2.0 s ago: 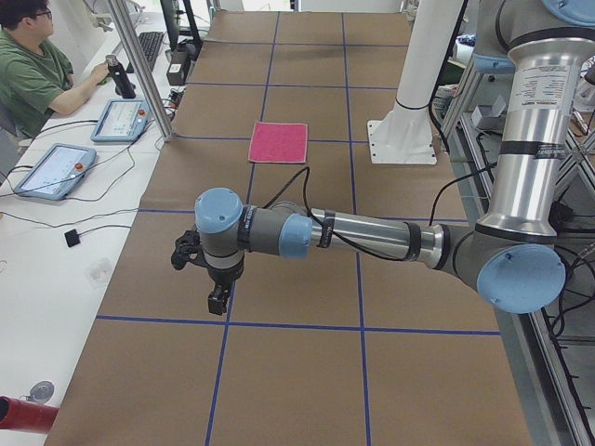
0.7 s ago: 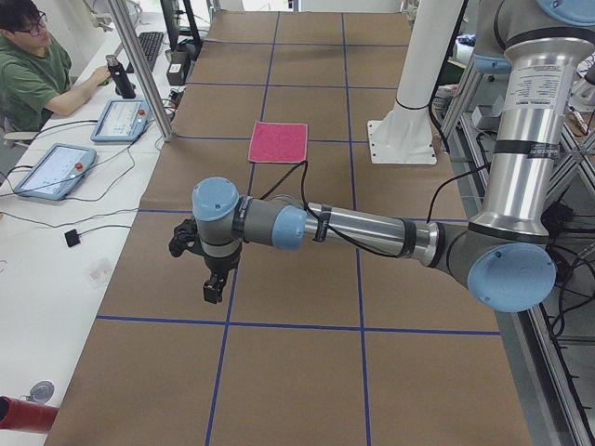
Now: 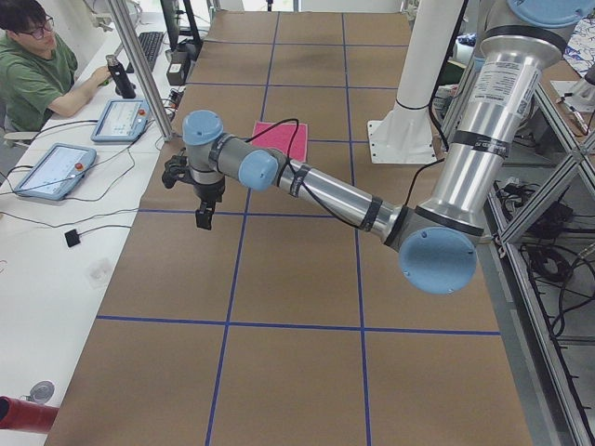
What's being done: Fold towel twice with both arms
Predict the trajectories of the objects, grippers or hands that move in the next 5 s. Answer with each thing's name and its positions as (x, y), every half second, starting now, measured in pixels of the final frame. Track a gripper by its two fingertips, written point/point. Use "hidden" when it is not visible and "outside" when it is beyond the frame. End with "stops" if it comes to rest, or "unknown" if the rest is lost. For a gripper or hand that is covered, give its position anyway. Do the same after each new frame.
robot's left gripper: (210, 221)/(219, 196) (237, 185)/(236, 162) (263, 167)/(257, 146) (283, 156)/(276, 136) (297, 155)/(290, 136) (302, 159)/(295, 140) (304, 162)/(298, 143) (303, 161)/(298, 147) stops
robot's right gripper: (268, 13)/(266, 4) (266, 32)/(267, 25) (269, 50)/(274, 46) (278, 64)/(283, 62) (286, 81)/(290, 78) (289, 85)/(293, 83) stops

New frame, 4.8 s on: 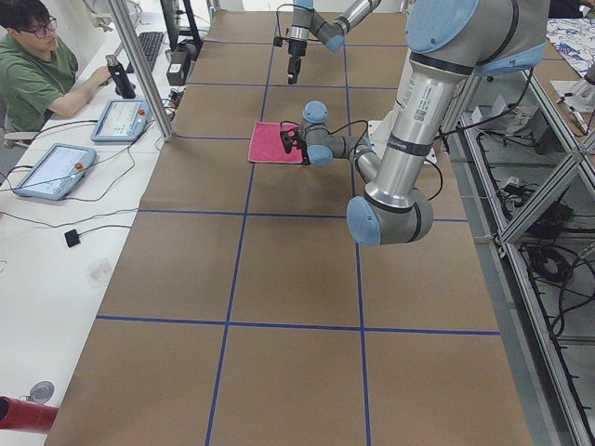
robot's right gripper: (289, 84)/(293, 83) (289, 84)/(293, 83) (289, 83)/(293, 82) (288, 83)/(292, 82) (288, 82)/(292, 82) (290, 83)/(293, 82) (290, 89)/(294, 88) (289, 99)/(293, 98) (293, 110)/(297, 108) (294, 119)/(299, 116) (296, 122)/(300, 118)

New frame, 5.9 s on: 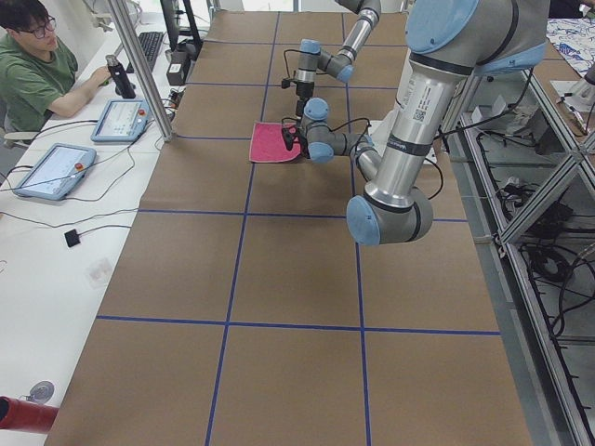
pink towel: (279, 142) (279, 142) (279, 142) (279, 142) (278, 141) (275, 140) (272, 140) (269, 140) stops
robot's left gripper: (302, 152)/(302, 152) (303, 153)/(303, 152) (303, 152)/(303, 152) (303, 152)/(303, 152) (302, 146)/(302, 146) (292, 141)/(292, 141) (286, 139)/(286, 138) (274, 139)/(274, 139) (269, 144)/(269, 144) stops
robot's right gripper: (298, 124)/(302, 120) (298, 125)/(301, 121) (298, 126)/(301, 123) (299, 125)/(300, 124) (299, 123)/(299, 123) (293, 119)/(294, 119) (286, 116)/(287, 116) (279, 116)/(279, 116) (271, 114)/(271, 114) (265, 116)/(265, 116) (262, 116)/(262, 116)

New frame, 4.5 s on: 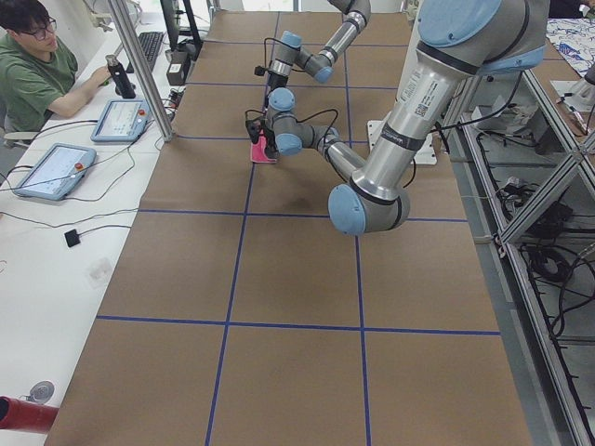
robot's left gripper: (268, 146)/(268, 146) (268, 147)/(267, 146) (267, 147)/(267, 147) (268, 145)/(268, 145) (272, 143)/(272, 143) (274, 145)/(274, 144) (274, 146)/(273, 146) (274, 147)/(271, 142) (275, 151)/(266, 133) (268, 151)/(258, 132) (265, 152)/(255, 133)
robot's right gripper: (265, 116)/(265, 116) (262, 116)/(262, 116) (260, 115)/(260, 115) (260, 115)/(261, 115) (263, 116)/(263, 116) (264, 117)/(265, 117) (265, 118)/(265, 118) (264, 118)/(265, 118) (262, 116)/(268, 115) (262, 117)/(270, 116) (267, 121)/(277, 120)

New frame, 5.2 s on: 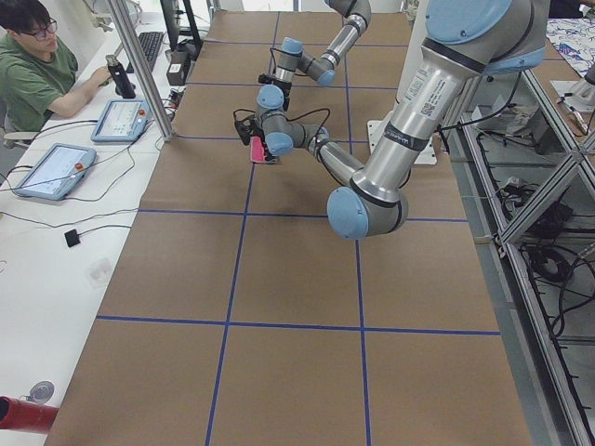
robot's right gripper: (266, 121)/(277, 120) (264, 121)/(275, 119) (262, 123)/(273, 121) (262, 123)/(273, 122) (260, 125)/(271, 124) (256, 126)/(267, 124) (253, 128)/(265, 126) (249, 129)/(261, 127) (243, 129)/(256, 126) (237, 128)/(250, 126) (234, 127)/(247, 125)

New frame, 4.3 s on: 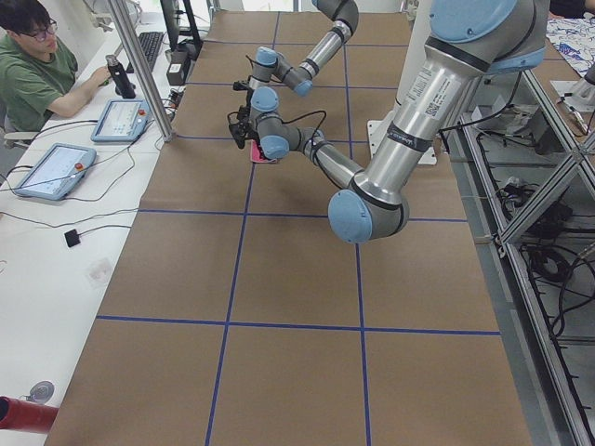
robot's left gripper: (261, 156)/(250, 137) (259, 155)/(249, 136) (259, 156)/(248, 137) (258, 157)/(248, 137) (258, 161)/(248, 141) (258, 163)/(248, 143) (256, 163)/(246, 143) (258, 161)/(248, 141) (267, 156)/(258, 136) (279, 150)/(270, 131) (280, 153)/(271, 135)
robot's right gripper: (239, 128)/(252, 126) (235, 128)/(248, 125) (235, 128)/(248, 126) (245, 133)/(258, 130) (251, 138)/(263, 134) (250, 139)/(262, 135) (250, 142)/(262, 138) (241, 135)/(254, 132) (234, 126)/(247, 124) stops

